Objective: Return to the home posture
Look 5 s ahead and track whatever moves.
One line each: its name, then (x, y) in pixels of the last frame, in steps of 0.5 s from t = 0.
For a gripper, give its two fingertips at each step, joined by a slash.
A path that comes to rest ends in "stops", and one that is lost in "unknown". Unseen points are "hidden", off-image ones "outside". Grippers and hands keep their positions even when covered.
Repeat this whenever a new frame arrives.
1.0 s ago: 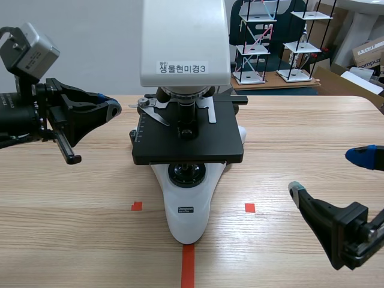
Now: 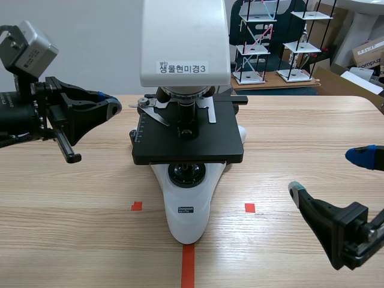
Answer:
robot's left gripper: (115, 106)/(115, 106) (115, 107)/(115, 107) (115, 107)/(115, 107) (78, 111)/(87, 121) (28, 129)/(57, 162) (29, 132)/(69, 175) stops

